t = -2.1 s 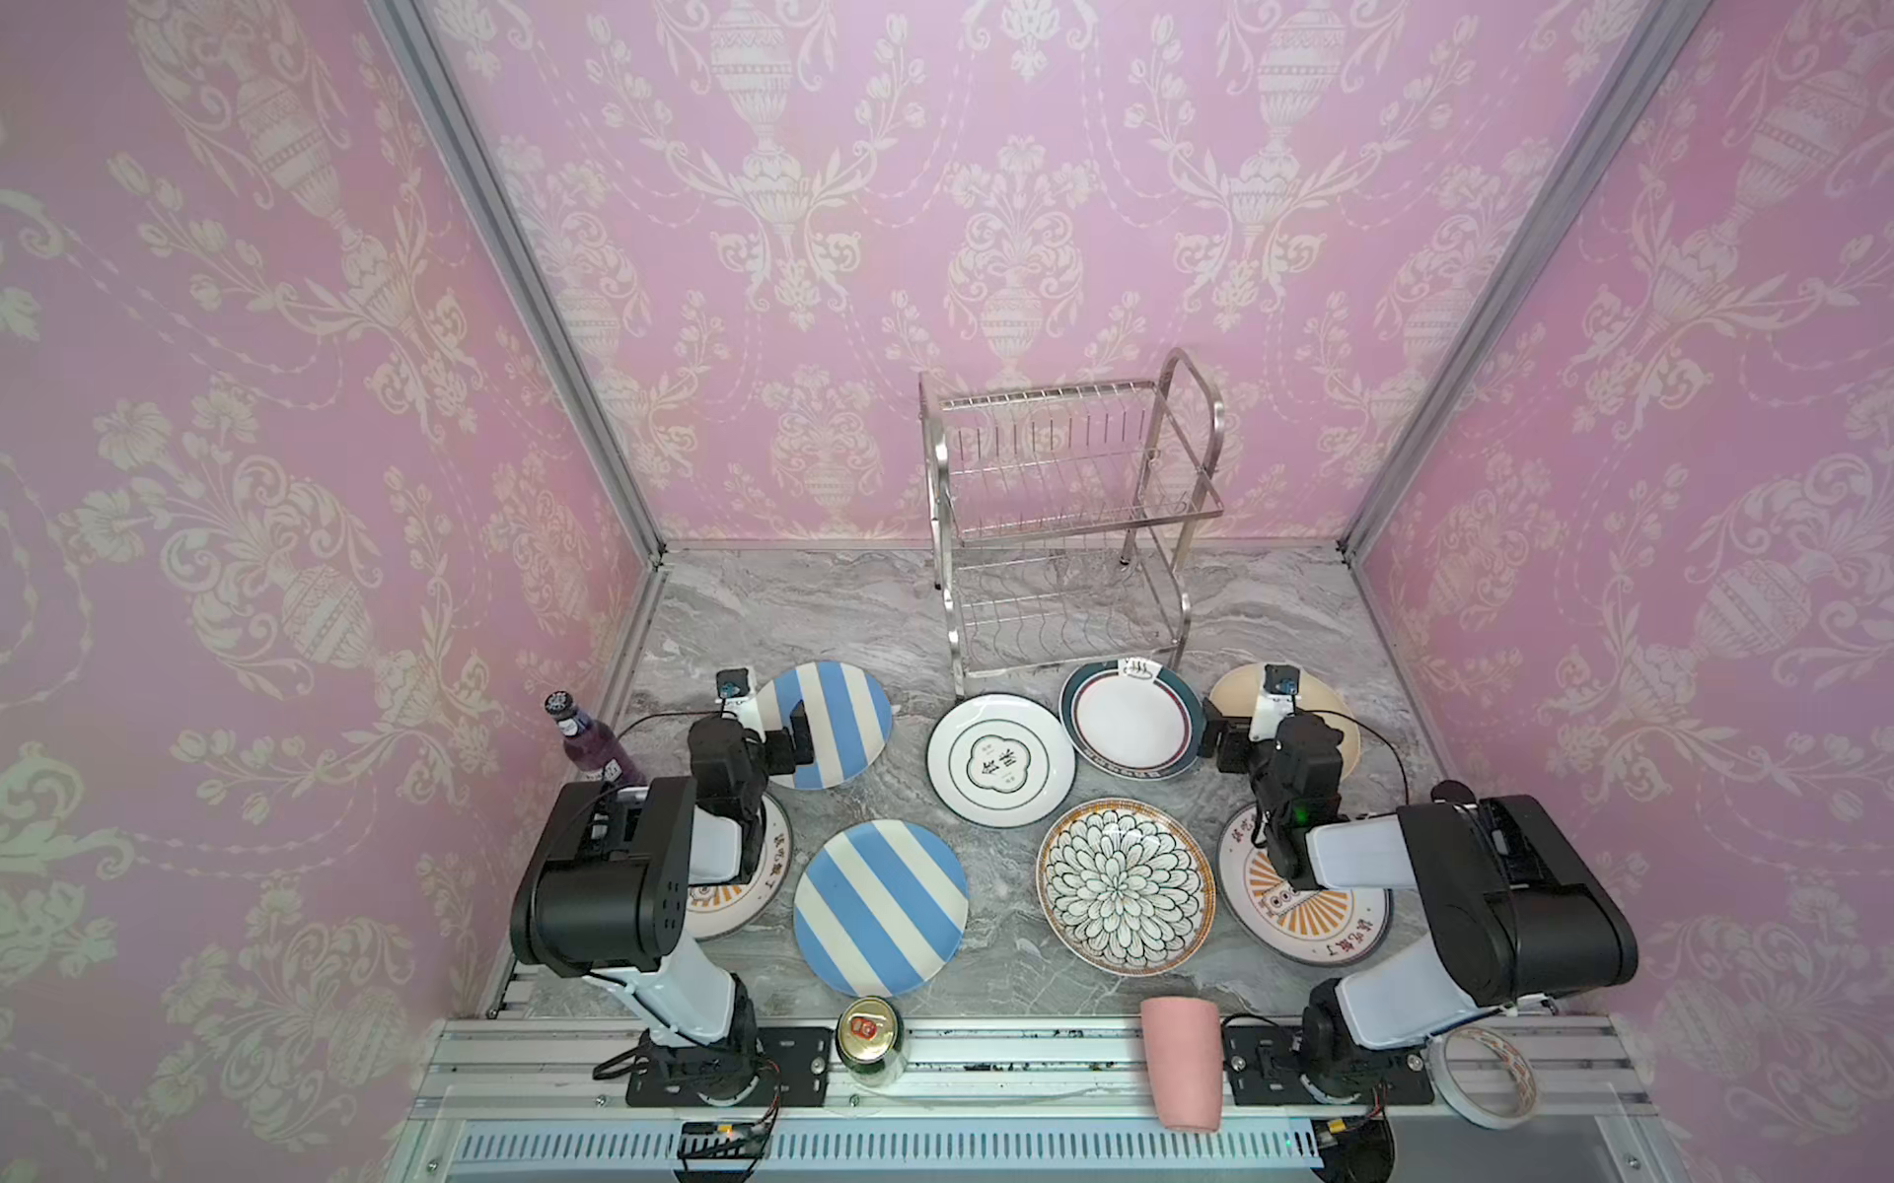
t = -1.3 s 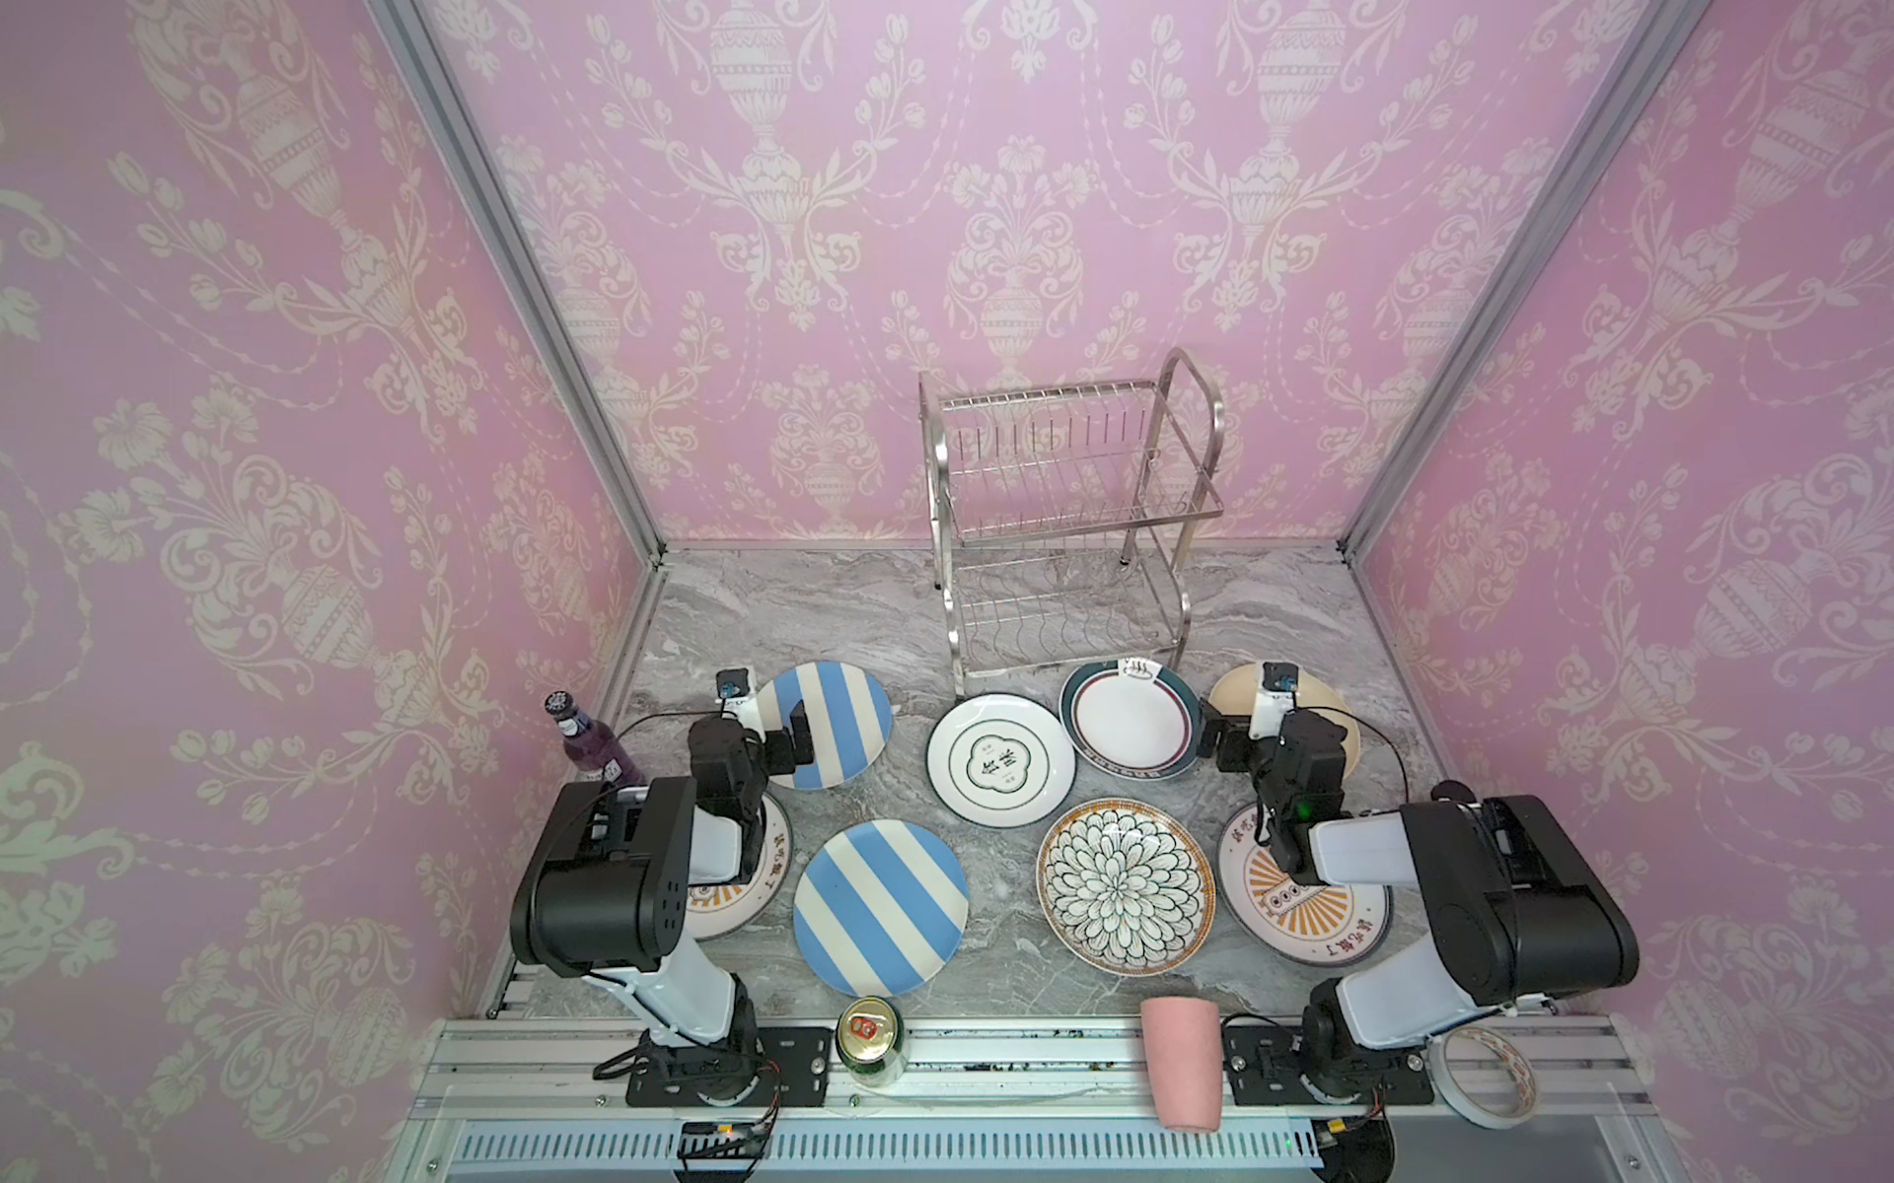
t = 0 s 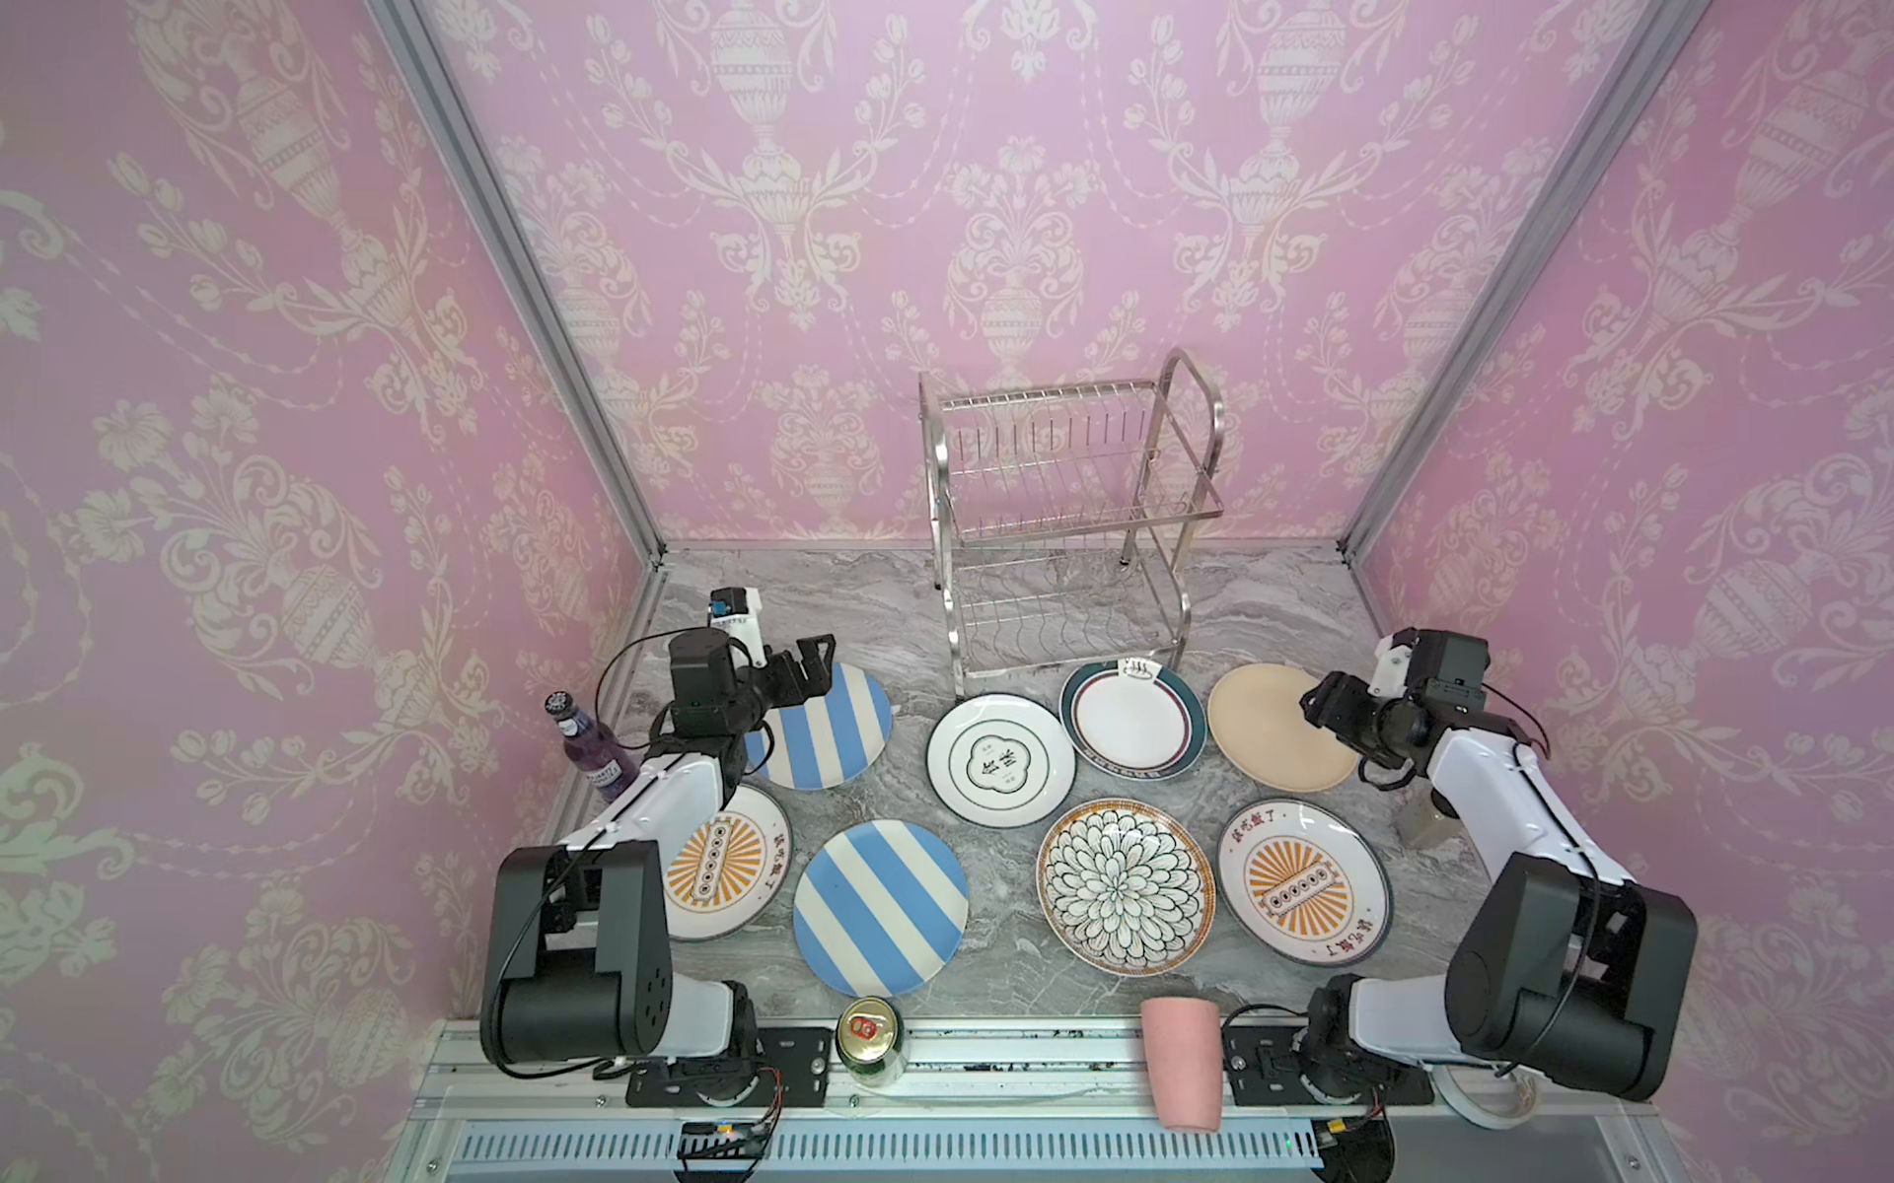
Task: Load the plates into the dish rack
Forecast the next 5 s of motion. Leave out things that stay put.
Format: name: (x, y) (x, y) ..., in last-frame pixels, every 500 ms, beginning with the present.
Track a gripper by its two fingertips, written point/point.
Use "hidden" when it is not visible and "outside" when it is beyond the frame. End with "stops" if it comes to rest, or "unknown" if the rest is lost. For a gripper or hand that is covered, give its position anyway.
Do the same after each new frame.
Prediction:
plain beige plate: (1284, 728) (1284, 728) (1284, 728) (1284, 728) (1284, 728) (1284, 728) (1283, 711) (1303, 674) (1332, 625) (1337, 529) (1248, 424)
robot's left gripper: (771, 650)/(832, 640) (781, 653)/(843, 646) (788, 647)/(850, 641) (790, 631)/(850, 624) (795, 629)/(854, 620) (801, 624)/(860, 615) (806, 630)/(864, 623) (819, 620)/(876, 617) (866, 609)/(918, 618) (867, 600)/(919, 612) (877, 593)/(925, 601)
robot's right gripper: (1305, 700)/(1346, 726) (1311, 718)/(1357, 748) (1327, 711)/(1371, 733) (1330, 704)/(1371, 721) (1326, 713)/(1357, 725) (1328, 721)/(1350, 731) (1342, 716)/(1345, 718) (1385, 691)/(1387, 692) (1427, 615)/(1430, 616) (1455, 543)/(1459, 544) (1354, 402)/(1358, 402)

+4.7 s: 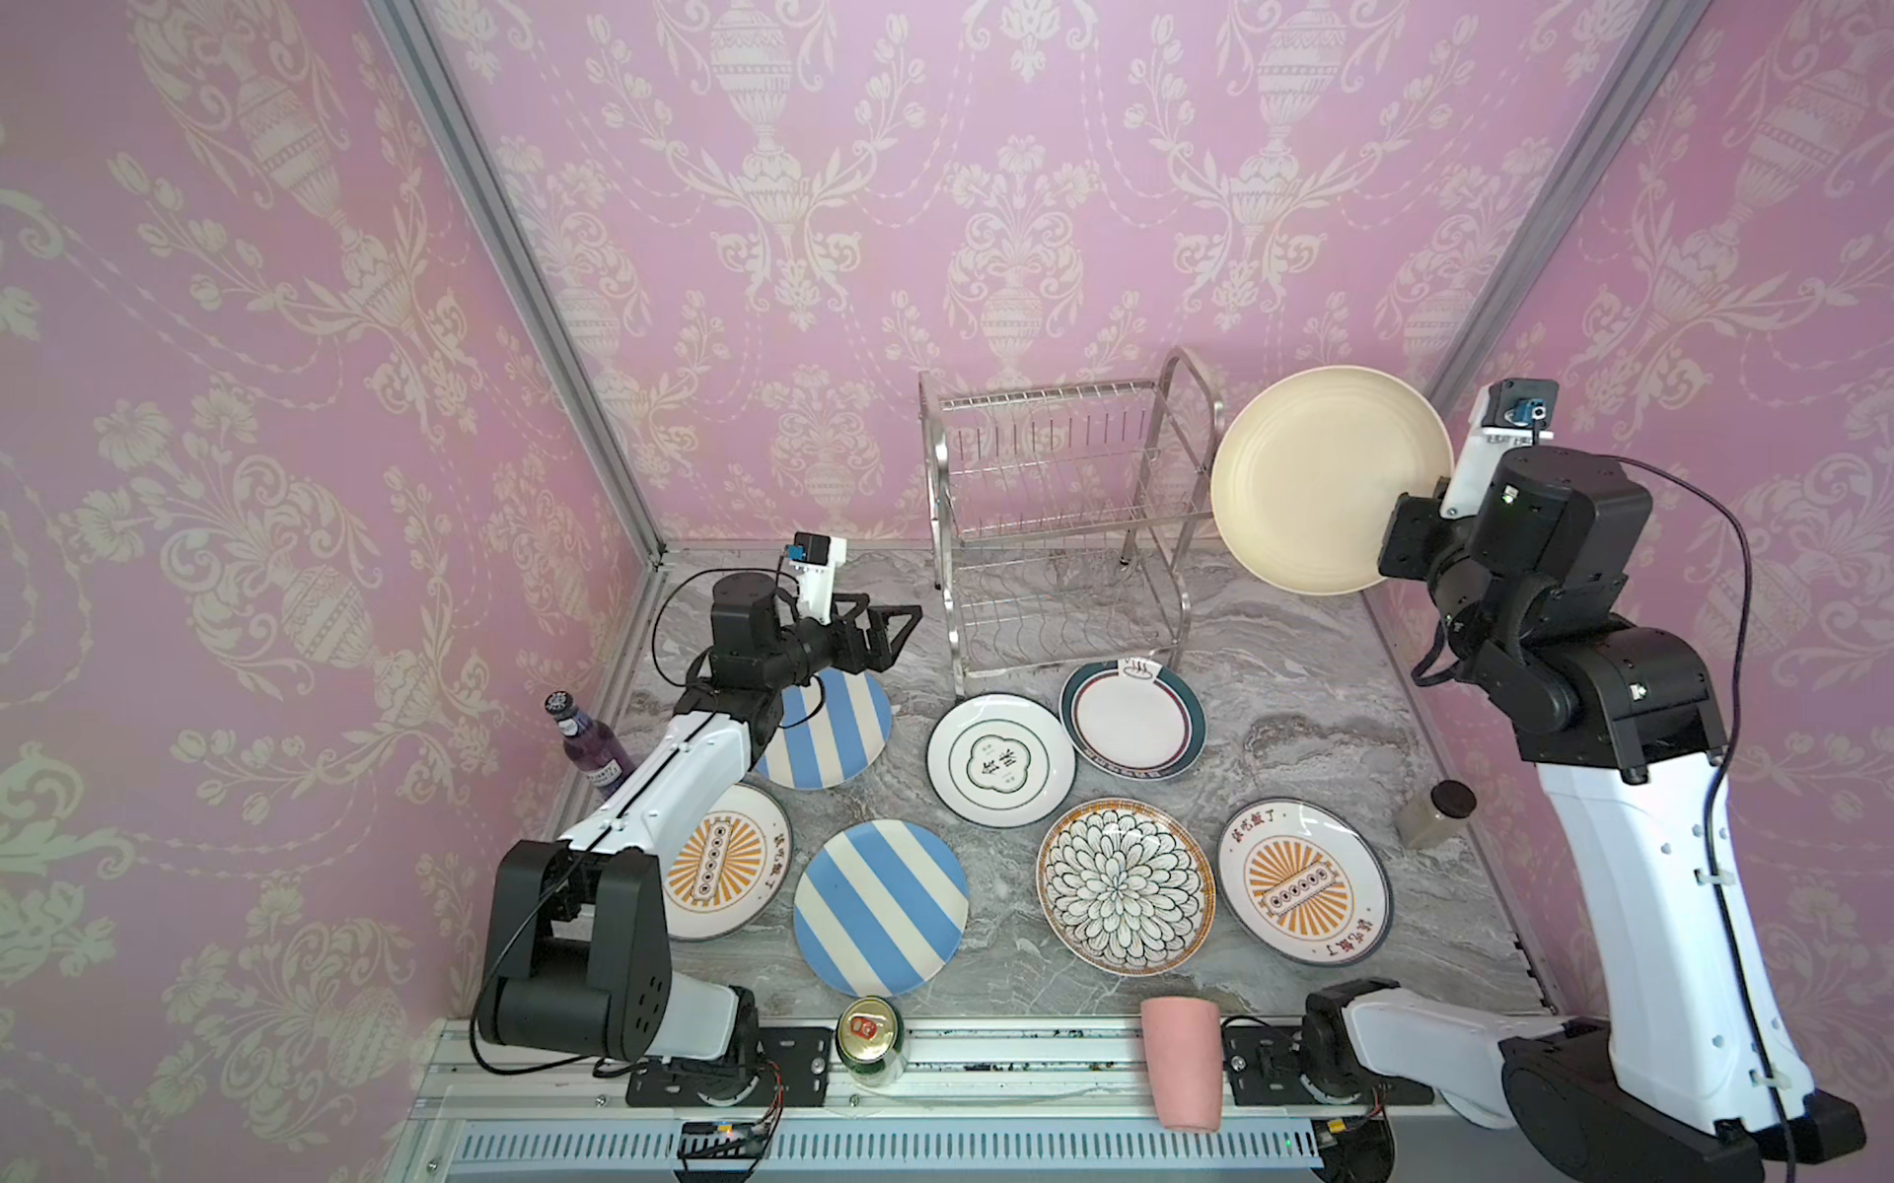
plain beige plate: (1335, 479) (1190, 387) (1184, 349) (1179, 365) (1175, 383) (1175, 390) (1172, 405) stops
robot's right gripper: (1443, 483)/(1447, 484) (1283, 374)/(1287, 374) (1248, 337)/(1251, 337) (1234, 352)/(1236, 352) (1226, 362)/(1229, 361) (1227, 369)/(1230, 369) (1221, 385)/(1223, 385) (1206, 395)/(1237, 387) (1191, 406)/(1248, 390) (1182, 405)/(1264, 383) (1254, 461)/(1372, 447)

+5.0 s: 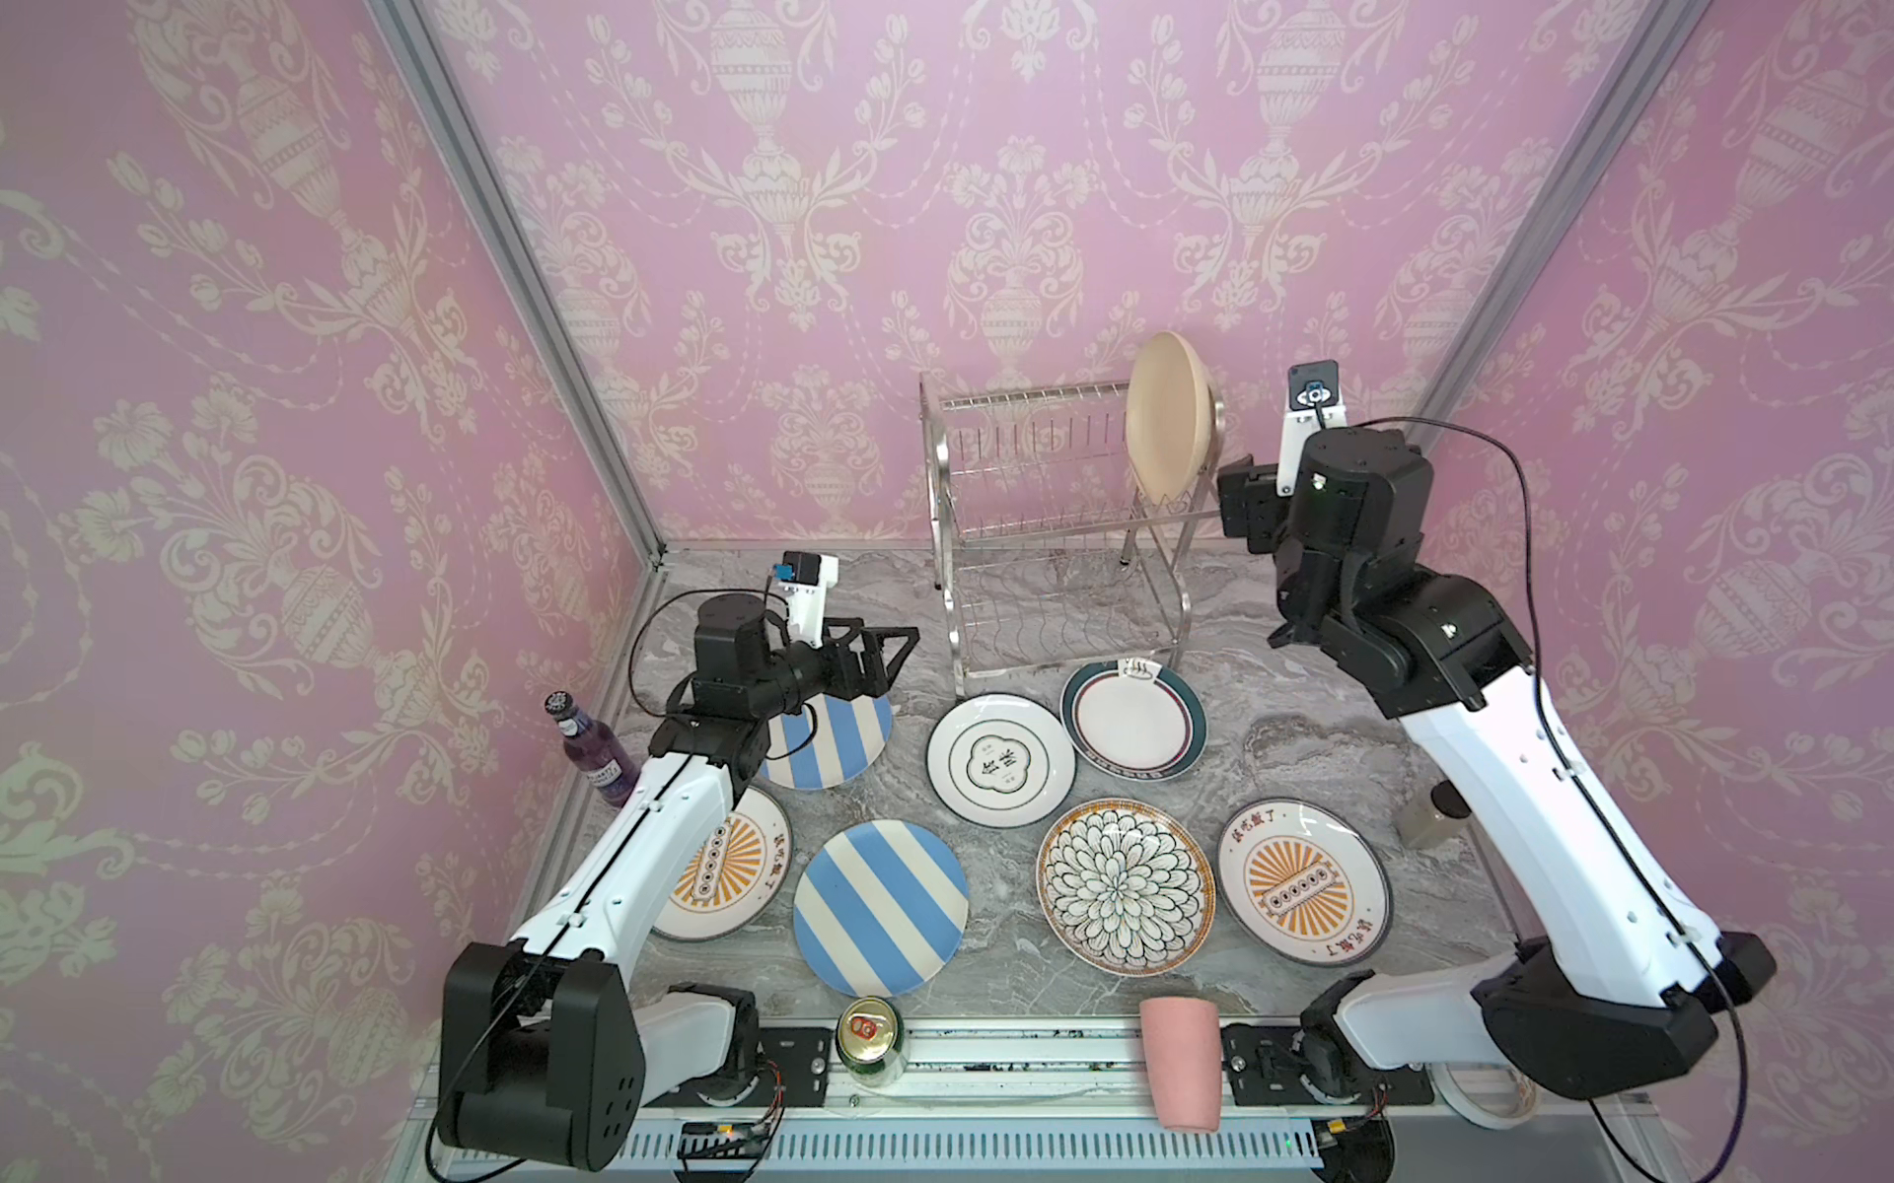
white plate with green and red rim: (1131, 719) (1131, 719) (1131, 719) (1131, 719) (1131, 719) (1131, 719) (1131, 719) (1131, 719) (1131, 719) (1131, 716) (1190, 731)
robot's right gripper: (1253, 460)/(1371, 446) (1266, 715)/(1358, 716) (1215, 791)/(1269, 815) (1204, 755)/(1240, 780) (1193, 749)/(1222, 772) (1187, 745)/(1213, 767) (1185, 734)/(1201, 750) (1190, 732)/(1200, 742) (1189, 731)/(1195, 737) (1195, 728)/(1198, 731) (1255, 733)/(1258, 735)

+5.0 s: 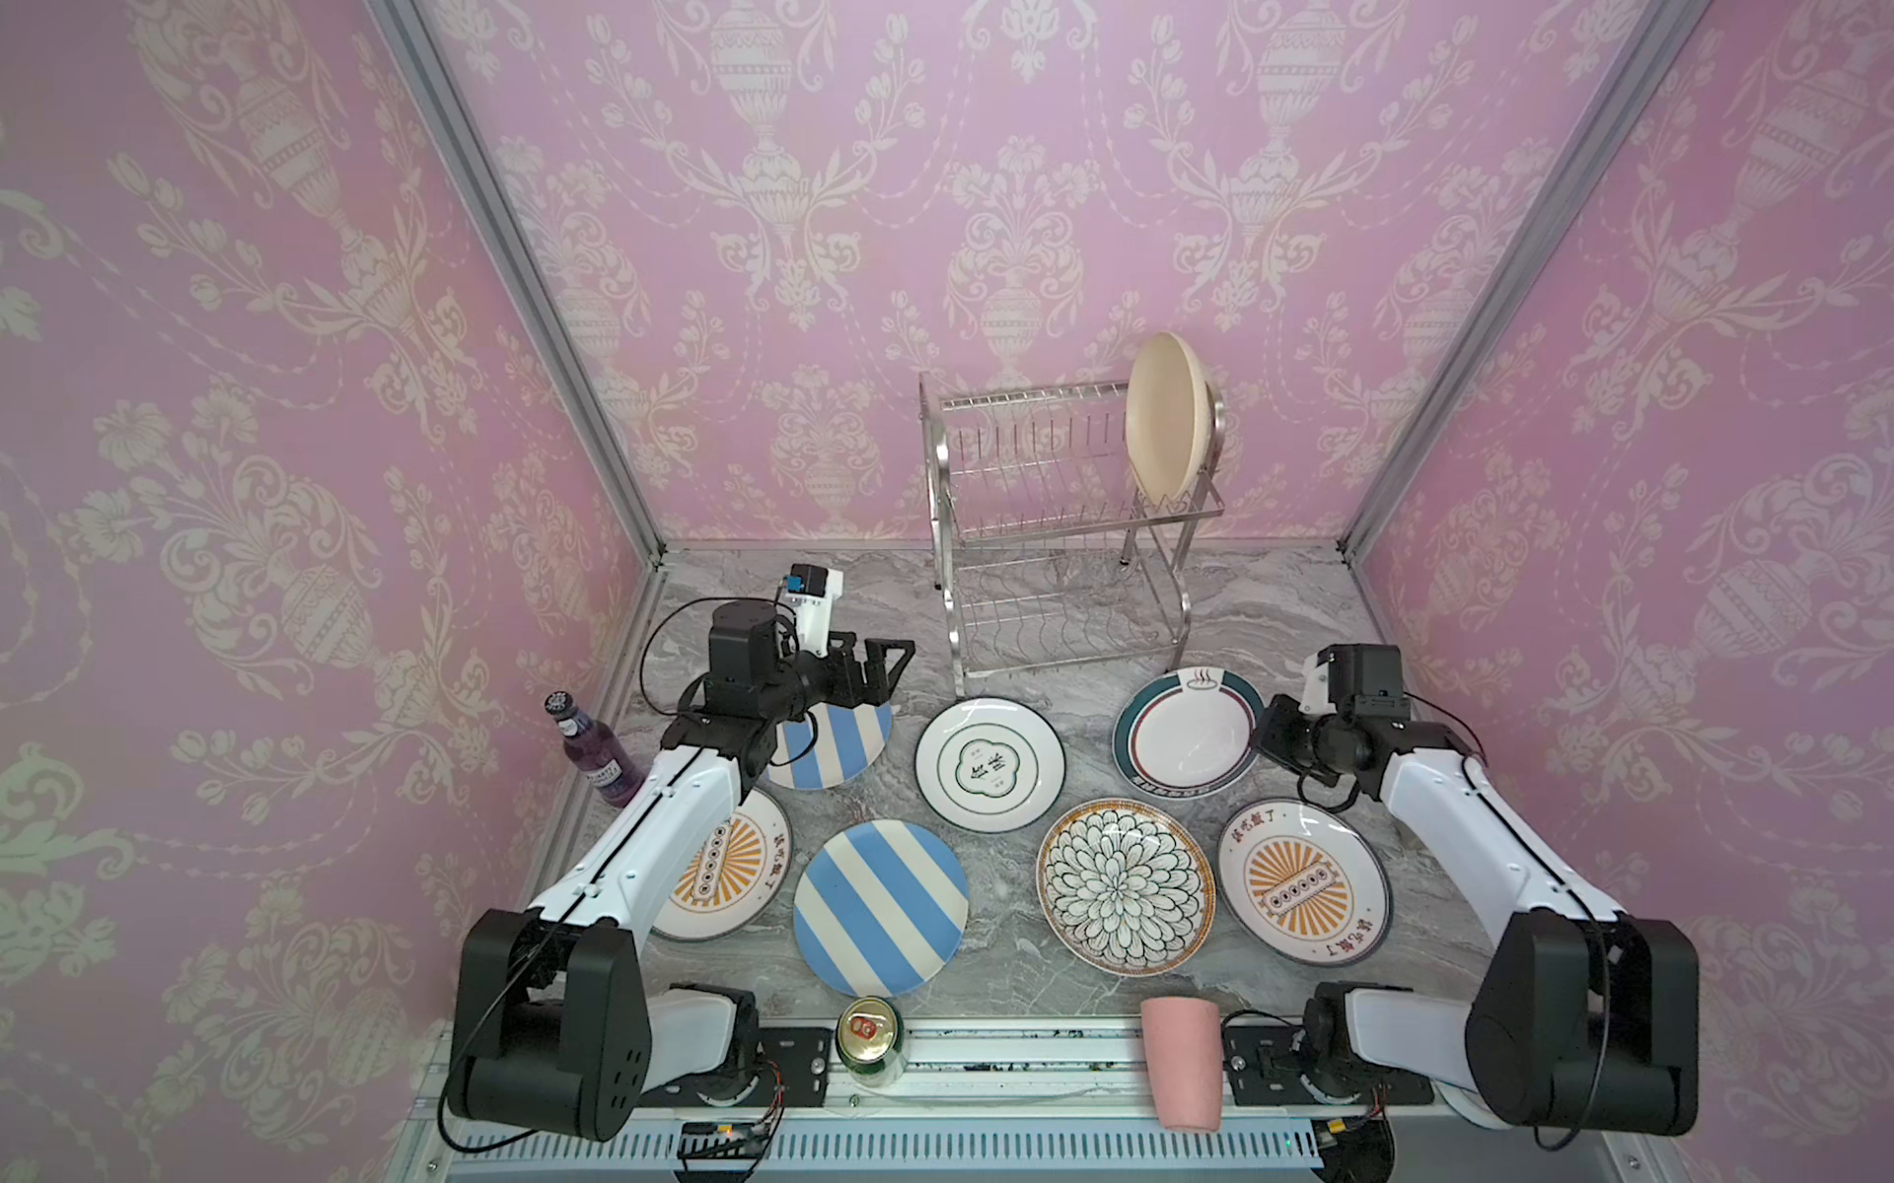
white plate with green and red rim: (1190, 731) (1264, 686) (1240, 589) (1190, 470) (1136, 384) (1133, 382) (1148, 379) (1134, 400) (1142, 387) (1142, 396) (1142, 407)
robot's right gripper: (1255, 733)/(1258, 735) (1336, 686)/(1341, 687) (1324, 582)/(1330, 582) (1239, 461)/(1244, 460) (1199, 381)/(1204, 381) (1175, 370)/(1179, 369) (1191, 367)/(1195, 366) (1166, 389)/(1170, 388) (1183, 367)/(1187, 366) (1183, 373)/(1187, 372) (1178, 386)/(1182, 385)

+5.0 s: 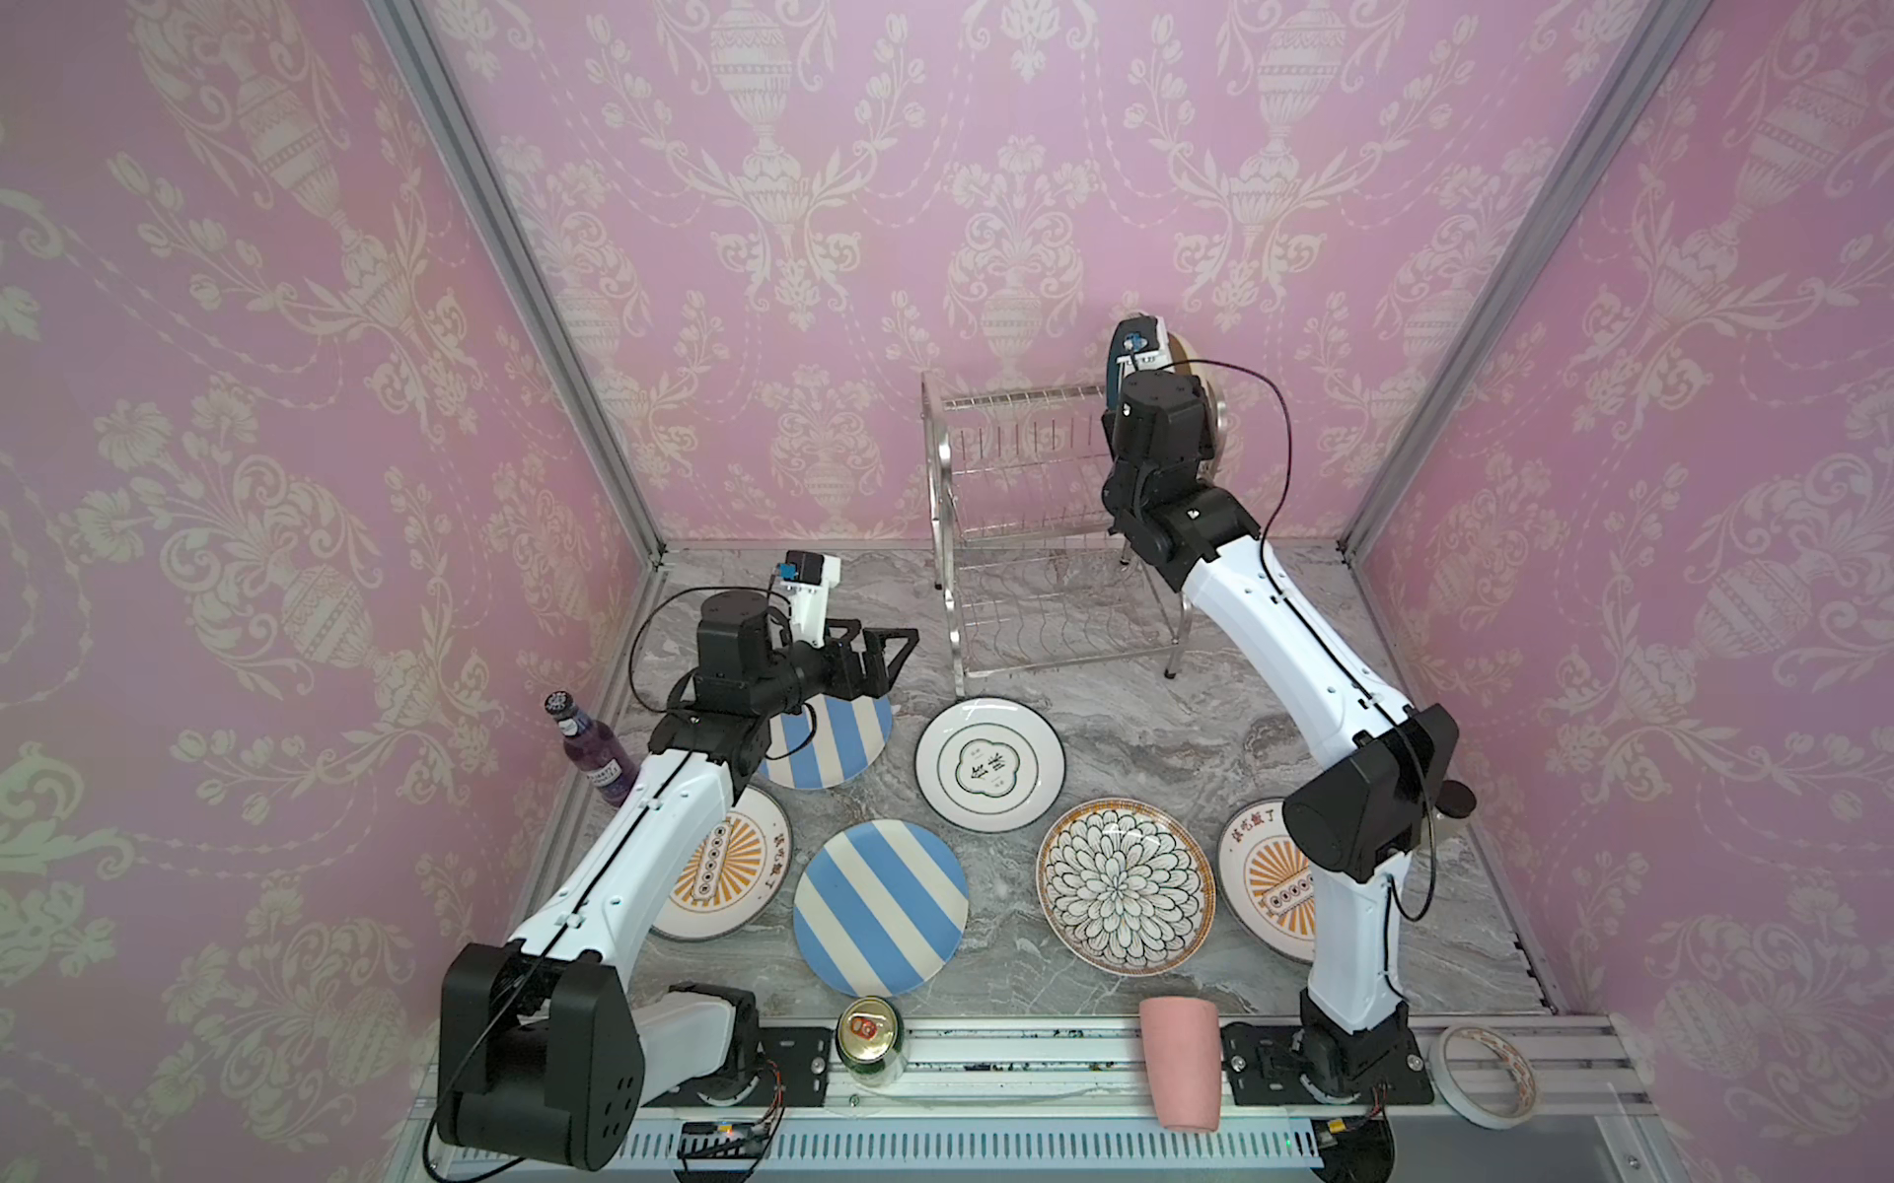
robot's left gripper: (859, 626)/(916, 636) (859, 628)/(916, 637) (859, 628)/(916, 638) (859, 630)/(916, 639) (857, 631)/(914, 641) (849, 640)/(908, 646) (840, 680)/(900, 675) (838, 725)/(896, 713) (852, 743)/(910, 729) (875, 764)/(932, 752) (885, 765)/(941, 755)
robot's right gripper: (1179, 386)/(1182, 385) (1178, 386)/(1187, 385) (1178, 377)/(1202, 373) (1160, 386)/(1209, 376) (1193, 432)/(1271, 418) (1223, 660)/(1295, 650) (1149, 767)/(1205, 761) (1090, 778)/(1137, 776) (1063, 766)/(1101, 766) (1053, 765)/(1084, 766) (1041, 759)/(1065, 761)

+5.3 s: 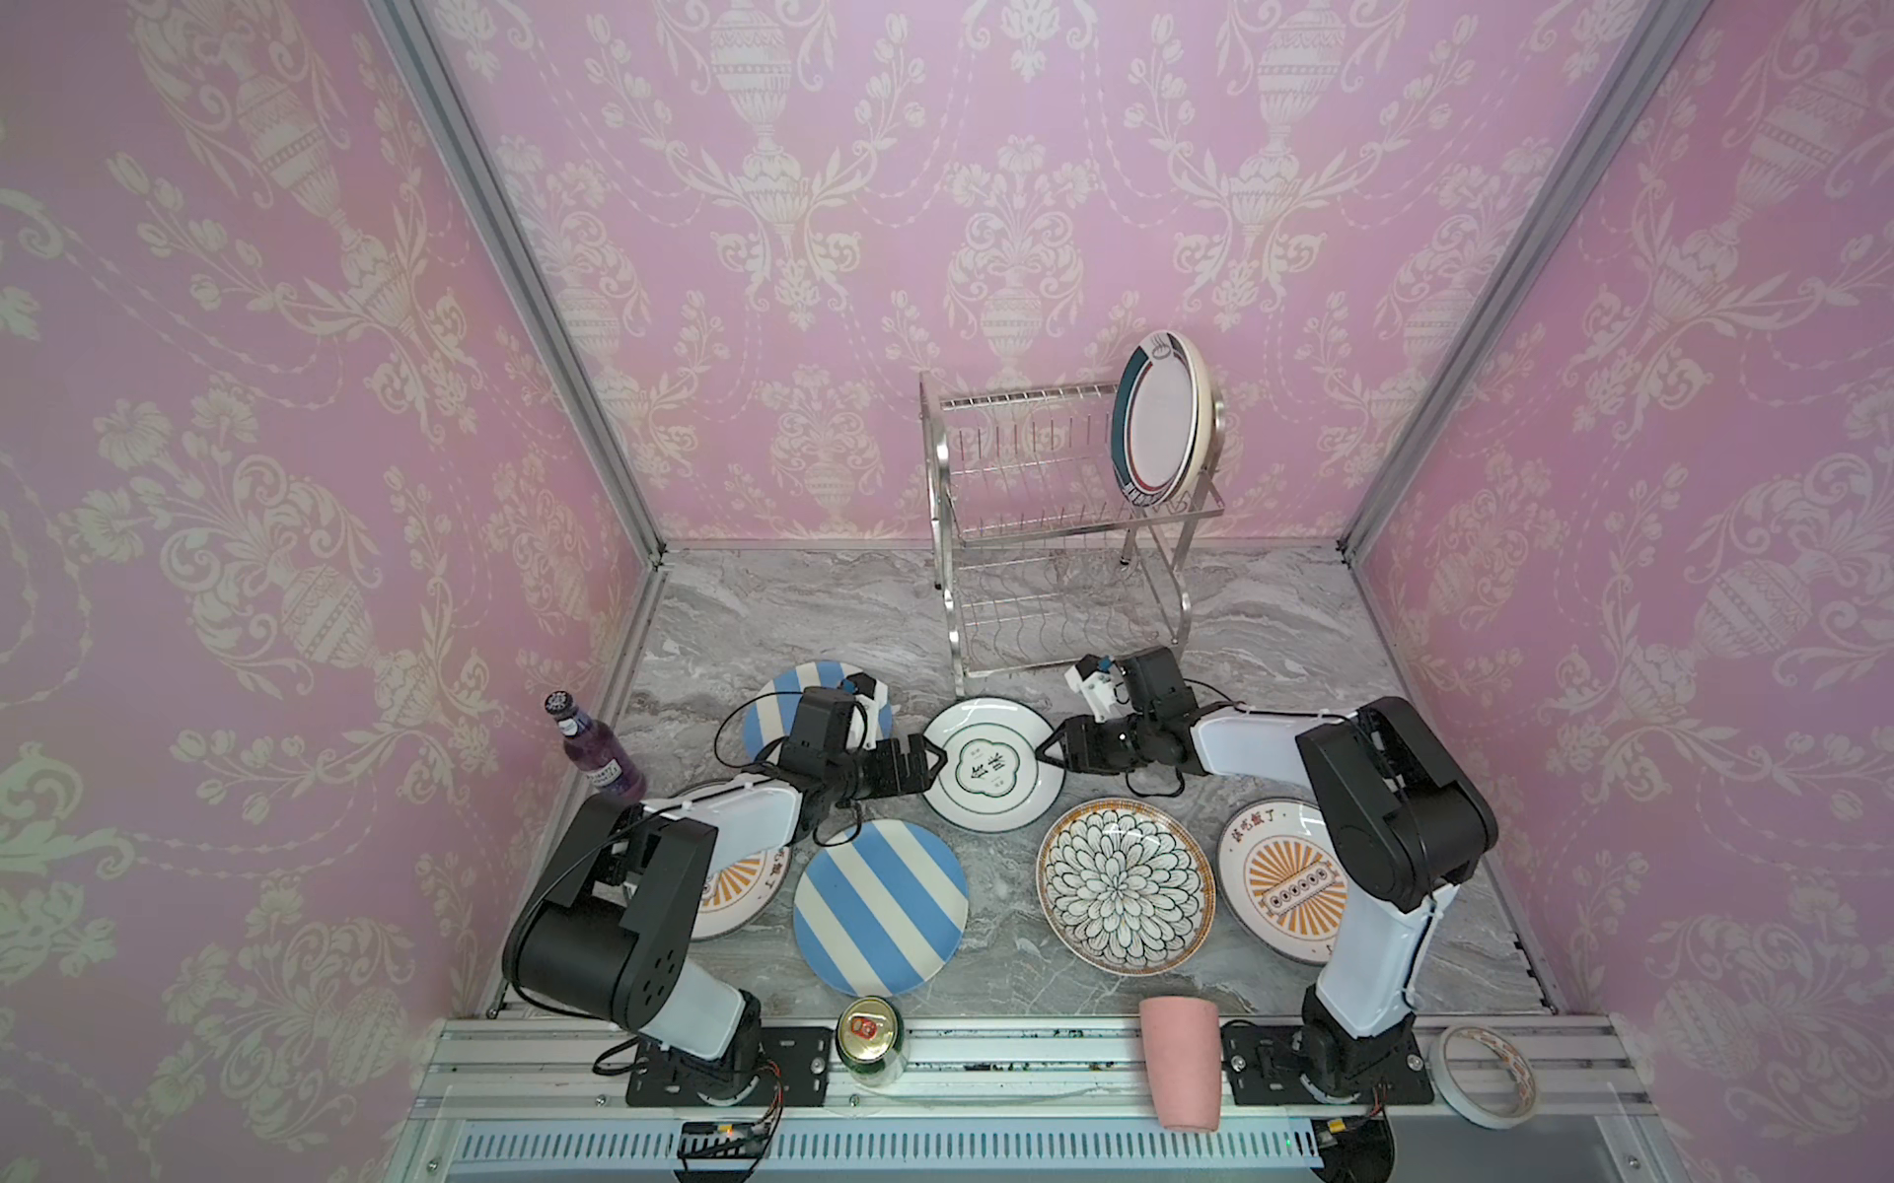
white plate with black emblem: (988, 763) (982, 765) (974, 766) (981, 762) (1003, 754) (1047, 678) (1104, 557) (1154, 428) (1163, 390) (1156, 382) (1137, 392)
robot's left gripper: (890, 767)/(945, 758) (897, 766)/(952, 759) (889, 736)/(948, 734) (849, 698)/(917, 702) (850, 660)/(920, 667) (856, 640)/(926, 649) (869, 646)/(936, 658) (878, 649)/(943, 662) (888, 650)/(951, 665) stops
robot's right gripper: (1036, 754)/(1055, 757) (1038, 755)/(1047, 756) (1032, 750)/(1034, 751) (1033, 743)/(1036, 743) (1060, 730)/(1063, 730) (1125, 667)/(1128, 666) (1179, 539)/(1184, 538) (1234, 427)/(1239, 426) (1214, 384)/(1219, 383) (1189, 382)/(1194, 382) (1159, 381)/(1164, 380)

